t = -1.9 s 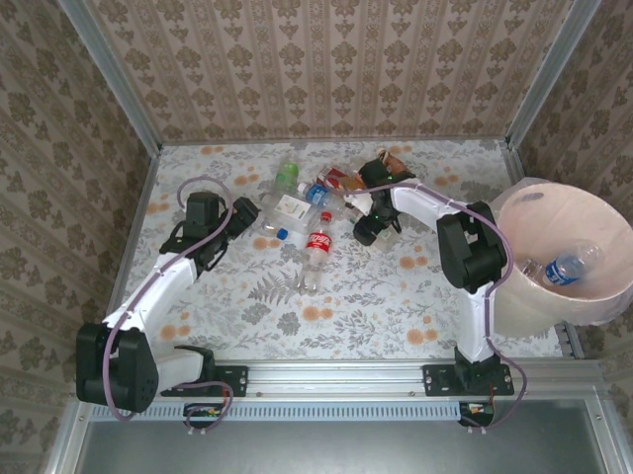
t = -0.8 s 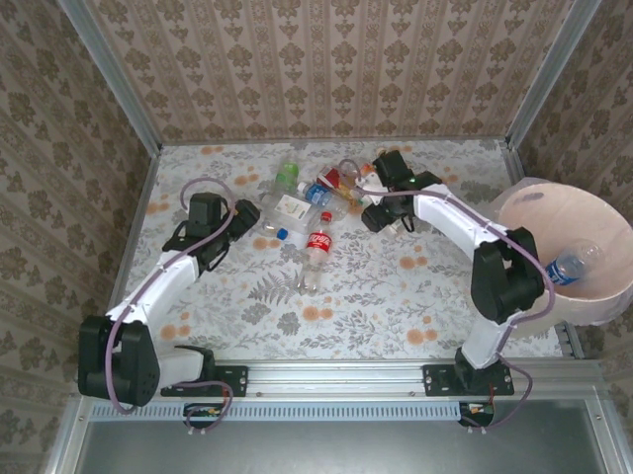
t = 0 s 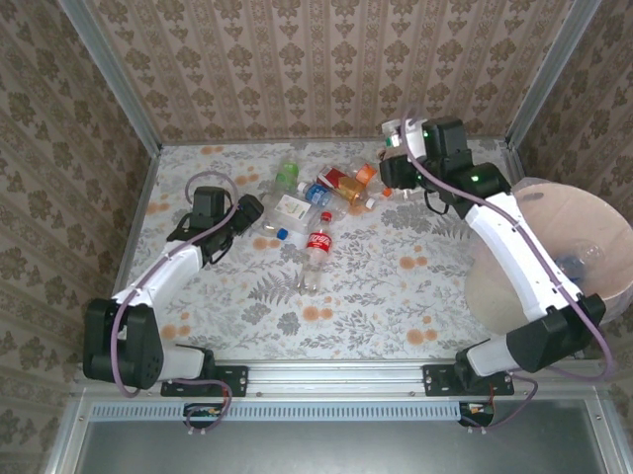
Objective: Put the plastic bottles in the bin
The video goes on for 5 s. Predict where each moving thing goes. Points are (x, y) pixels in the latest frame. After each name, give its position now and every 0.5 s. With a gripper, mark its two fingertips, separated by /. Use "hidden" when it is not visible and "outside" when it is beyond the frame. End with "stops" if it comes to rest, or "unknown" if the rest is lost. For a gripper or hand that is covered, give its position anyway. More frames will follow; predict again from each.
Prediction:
clear bottle with pale label: (401, 161) (463, 198) (525, 234) (542, 258) hidden hidden hidden hidden hidden hidden hidden
Pepsi bottle with blue cap: (254, 218) (254, 218) (254, 218) (254, 218) (254, 218) (254, 218) (254, 218) (254, 218) (254, 218) (269, 215) (288, 210)
robot's left gripper: (232, 230)/(256, 207) (236, 226)/(259, 204) (242, 220)/(264, 198) (243, 215)/(266, 193) (243, 215)/(267, 193) (236, 216)/(260, 194) (214, 219)/(237, 195) (213, 211)/(234, 187) (224, 215)/(238, 197) (224, 206)/(235, 192) (243, 165)/(256, 156)
robot's right gripper: (386, 167)/(407, 162) (455, 148)/(479, 149) (527, 174)/(553, 184) (527, 228)/(555, 242) (519, 209)/(554, 228) (506, 186)/(545, 207) (447, 183)/(482, 187) (428, 185)/(465, 184) (411, 190)/(448, 186) (389, 192)/(426, 185) (355, 196)/(389, 186)

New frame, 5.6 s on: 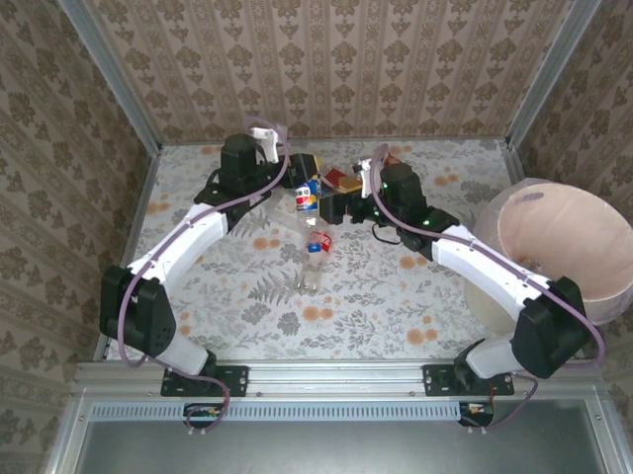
Pepsi bottle with blue cap: (309, 205) (312, 205) (315, 204) (337, 196) (427, 172) (543, 163) (560, 248) (537, 259) (539, 258) (539, 258) hidden
robot's left gripper: (305, 163)/(318, 162) (311, 162)/(323, 162) (314, 162)/(326, 161) (305, 158)/(327, 158) (276, 159)/(303, 152) (264, 183)/(290, 167) (262, 183)/(287, 165) (261, 189)/(286, 171) (259, 193)/(285, 174) (253, 201)/(279, 181) (263, 200)/(287, 181)
robot's right gripper: (319, 202)/(347, 193) (304, 201)/(326, 193) (300, 194)/(316, 190) (320, 190)/(333, 188) (408, 165)/(426, 164) (527, 153)/(551, 160) (558, 218)/(584, 229) (528, 233)/(562, 248) (526, 224)/(564, 243) (505, 186)/(545, 205) (431, 172)/(468, 172)

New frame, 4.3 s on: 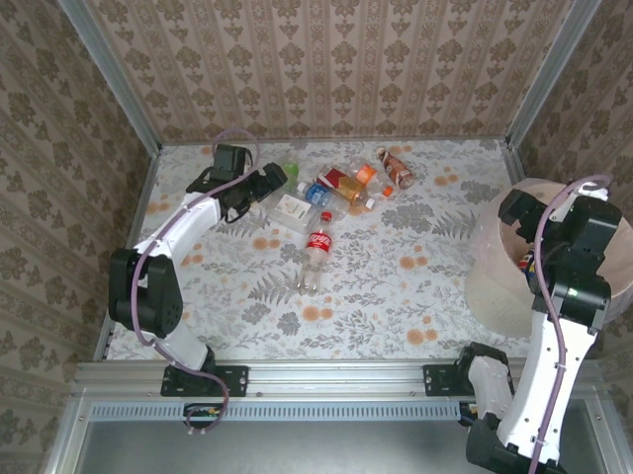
square clear bottle with white label: (290, 210) (290, 210) (290, 210) (278, 220) (267, 229) (257, 237) (244, 248) (238, 253) stops
robot's left gripper: (255, 199)/(280, 180) (258, 202)/(283, 182) (276, 187)/(298, 169) (297, 192)/(318, 174) (281, 209)/(302, 191) (251, 230)/(275, 212) (232, 229)/(264, 217) (242, 227)/(271, 243) (243, 232)/(267, 251) (238, 224)/(263, 243) (236, 235)/(260, 254)
robot's right gripper: (518, 197)/(560, 220) (459, 171)/(498, 176) (388, 179)/(425, 172) (377, 184)/(414, 177) (371, 189)/(408, 182) (365, 190)/(401, 183) (360, 189)/(397, 182) (358, 185)/(395, 176) (361, 185)/(399, 175) (364, 184)/(402, 173) (367, 183)/(406, 172)

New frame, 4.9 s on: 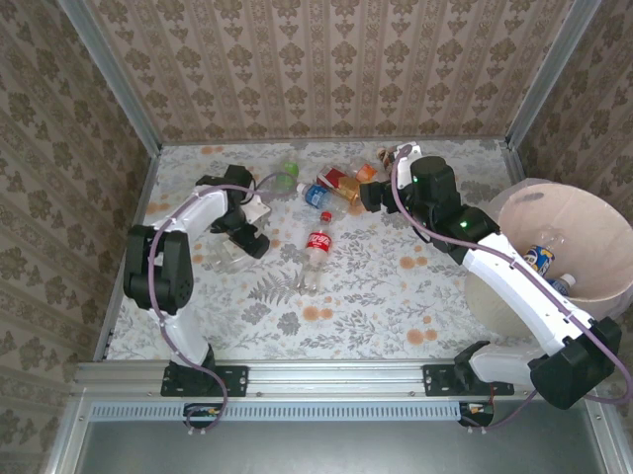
square clear bottle with white label: (234, 253) (241, 251) (245, 227) (265, 199) (284, 191) (288, 182) (291, 178) (375, 164) (473, 154) (542, 200) (584, 227)
robot's left gripper: (233, 235)/(258, 253) (240, 237)/(263, 257) (242, 227)/(265, 240) (255, 183)/(282, 179) (271, 185)/(294, 174) (271, 180)/(294, 168) (277, 177)/(298, 165) (266, 158)/(290, 148) (265, 158)/(289, 147) (270, 160)/(293, 148) (275, 159)/(298, 145)
robot's right gripper: (367, 183)/(405, 172) (370, 185)/(409, 173) (367, 186)/(405, 174) (323, 198)/(354, 183) (285, 222)/(312, 202) (288, 199)/(318, 190) (283, 189)/(298, 181) (326, 192)/(344, 184) (470, 166)/(497, 165) (555, 218)/(585, 225) (572, 260)/(601, 268)

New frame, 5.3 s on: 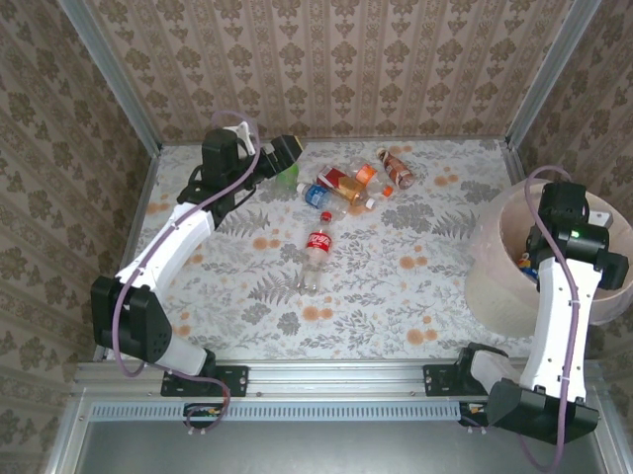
blue-label water bottle with white cap: (323, 199) (323, 199) (323, 199) (323, 199) (323, 199) (323, 199) (323, 199) (323, 199) (324, 191) (339, 173) (413, 158)
robot's left gripper: (276, 159)/(299, 145) (268, 166)/(292, 150) (251, 187)/(275, 169) (239, 195)/(264, 176) (227, 201)/(252, 181) (226, 207)/(252, 187) (228, 211)/(253, 191) (229, 212)/(254, 192) (230, 215)/(256, 195) (235, 216)/(260, 197) (246, 214)/(270, 195)
robot's right gripper: (570, 266)/(613, 276) (549, 244)/(599, 257) (495, 181)/(546, 186) (396, 151)/(440, 145) (350, 180)/(384, 170) (329, 197)/(352, 188) (315, 203)/(336, 193) (316, 210)/(335, 200) (320, 203)/(335, 195) (333, 186)/(349, 177) (380, 157)/(400, 150)

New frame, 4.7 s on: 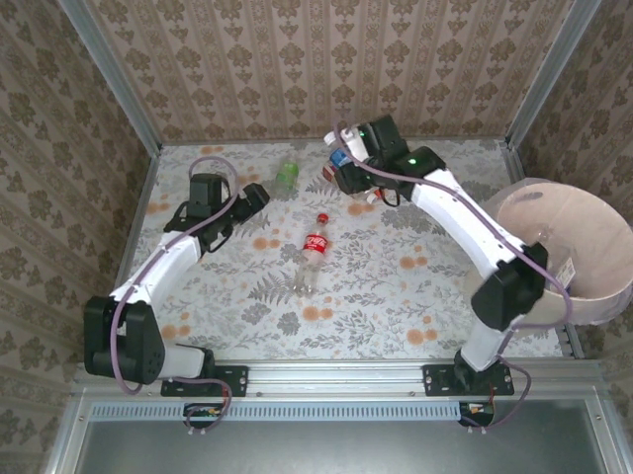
blue-label water bottle with white cap: (347, 166) (446, 155) (494, 170) (510, 207) (525, 242) (525, 242) (525, 242) hidden (525, 242) stops
amber bottle with red label: (347, 180) (347, 180) (347, 180) (347, 180) (347, 180) (347, 180) (347, 180) (347, 180) (347, 180) (341, 182) (334, 184)
robot's left gripper: (239, 216)/(263, 196) (251, 213)/(274, 194) (263, 207)/(285, 188) (263, 206)/(285, 188) (265, 208)/(287, 189) (265, 208)/(287, 189) (264, 211)/(286, 192) (260, 212)/(283, 193) (256, 212)/(279, 193) stops
robot's right gripper: (342, 178)/(359, 168) (422, 154)/(445, 151) (537, 194)/(564, 203) (514, 211)/(548, 227) (499, 194)/(536, 211) (426, 178)/(460, 180) (372, 180)/(406, 177) (374, 171)/(406, 169) (389, 176)/(415, 173) (391, 178)/(414, 175) (394, 184)/(412, 181)

